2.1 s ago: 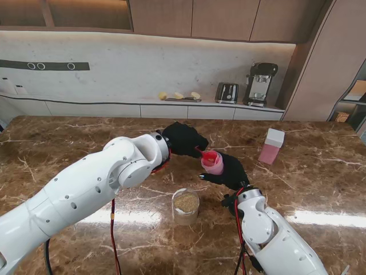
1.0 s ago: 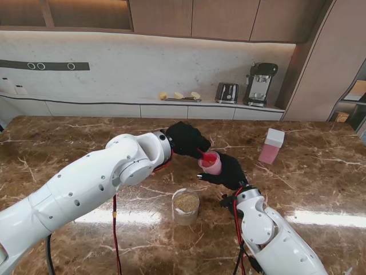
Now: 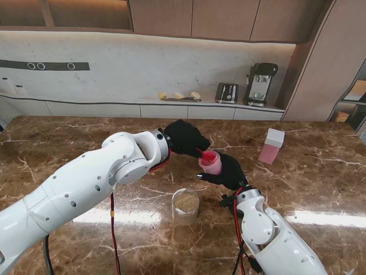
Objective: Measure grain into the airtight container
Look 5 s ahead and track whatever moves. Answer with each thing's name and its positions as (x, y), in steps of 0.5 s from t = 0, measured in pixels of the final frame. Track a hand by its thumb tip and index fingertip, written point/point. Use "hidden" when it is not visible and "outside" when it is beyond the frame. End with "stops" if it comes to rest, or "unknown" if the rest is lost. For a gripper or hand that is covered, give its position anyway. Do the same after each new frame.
red plastic scoop: (206, 155) (205, 157) (203, 155) (202, 152) (196, 149) (188, 159) (184, 179) (182, 187) (182, 191) stops
left robot hand: (200, 156)/(203, 150) (199, 158)/(202, 152) (197, 156)/(200, 150) (194, 152)/(197, 146) (189, 151)/(191, 144) (181, 161)/(183, 154) (178, 180)/(180, 174) (177, 188)/(180, 182) (177, 191)/(179, 185) (177, 193)/(180, 187) (178, 195)/(181, 188)
right robot hand: (198, 175)/(212, 152) (197, 176)/(212, 152) (197, 176)/(212, 152) (198, 176)/(212, 152) (199, 175)/(213, 151) (202, 173)/(219, 150) stops

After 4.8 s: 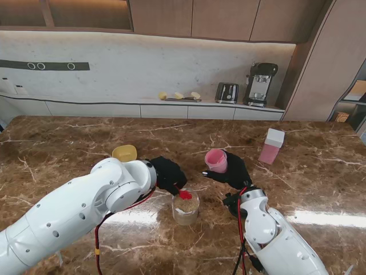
left robot hand: (177, 194)/(180, 187) (179, 196)/(182, 190) (180, 198)/(183, 192) (181, 199)/(183, 193) (181, 200)/(184, 193) (182, 201)/(183, 194) (182, 201)/(183, 194) (181, 201)/(182, 194) (180, 200)/(180, 194) (178, 199)/(178, 193) (178, 198)/(177, 192)

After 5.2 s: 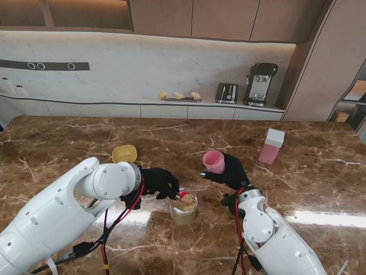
red plastic scoop: (184, 196) (182, 194) (182, 185) (182, 168) (185, 159) (188, 156) (192, 156) (196, 158) (197, 160) stops
pink plastic cup: (214, 162) (214, 162) (215, 162) (213, 163) (211, 164) (208, 166) (205, 167) stops
left robot hand: (177, 198)/(177, 192) (175, 197)/(174, 191) (175, 187)/(174, 181) (175, 170)/(172, 164) (179, 161)/(176, 156) (182, 158)/(179, 153) (186, 159)/(182, 153) (189, 160)/(186, 154) (190, 162)/(189, 156) (192, 166)/(192, 158) (190, 164)/(193, 158)
right robot hand: (201, 174)/(216, 151) (201, 175)/(216, 152) (202, 175)/(217, 152) (201, 175)/(216, 153) (199, 177)/(213, 153) (196, 179)/(210, 155) (193, 181)/(208, 156) stops

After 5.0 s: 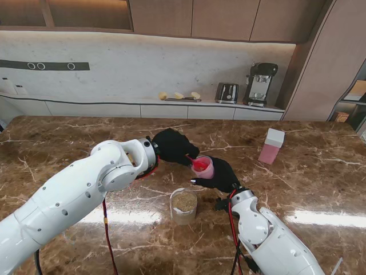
red plastic scoop: (197, 163) (196, 160) (195, 157) (194, 154) (188, 167) (180, 180) (175, 192) (176, 193) (176, 193) (177, 195) (179, 196)
pink plastic cup: (203, 167) (204, 167) (205, 167) (206, 166) (208, 165) (211, 164) stops
left robot hand: (190, 164)/(193, 158) (190, 162)/(191, 156) (189, 160)/(189, 154) (188, 158)/(186, 152) (181, 170)/(181, 163) (174, 183)/(174, 176) (168, 193)/(170, 186) (170, 195)/(171, 187) (170, 195)/(172, 188) (171, 196)/(174, 189) (173, 197)/(176, 190)
right robot hand: (191, 181)/(205, 156) (192, 181)/(206, 156) (193, 180)/(207, 156) (193, 180)/(208, 155) (196, 179)/(211, 154) (198, 177)/(213, 153) stops

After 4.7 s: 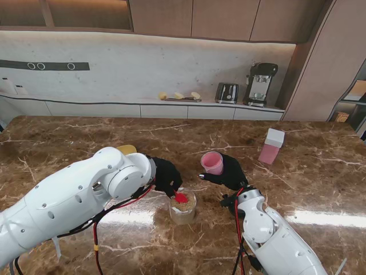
red plastic scoop: (178, 195) (179, 196) (180, 197) (182, 198) (183, 199) (183, 199) (183, 199) (183, 198) (182, 196) (182, 192) (183, 187)
left robot hand: (172, 197)/(176, 190) (173, 197)/(176, 190) (174, 198)/(177, 191) (176, 200)/(178, 193) (178, 202)/(179, 194) (178, 202)/(179, 195) (178, 202)/(179, 195) (178, 201)/(178, 194) (175, 199)/(175, 192) (176, 195)/(174, 188) (177, 191)/(174, 184)

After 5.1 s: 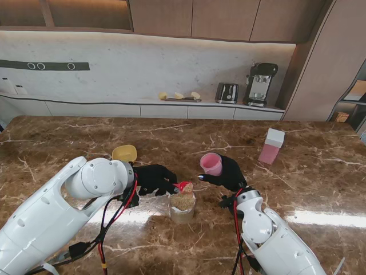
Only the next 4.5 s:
red plastic scoop: (183, 186) (185, 175) (188, 162) (192, 158) (195, 161) (197, 162) stops
left robot hand: (177, 190)/(174, 184) (179, 179)/(176, 172) (183, 166)/(179, 160) (187, 162)/(184, 155) (189, 164)/(187, 157) (189, 165)/(190, 157) (189, 165)/(191, 158) (188, 165)/(193, 158) (187, 165)/(191, 158) (186, 166)/(189, 159)
right robot hand: (198, 177)/(213, 154) (198, 178)/(212, 154) (196, 178)/(211, 155) (194, 179)/(208, 155) stops

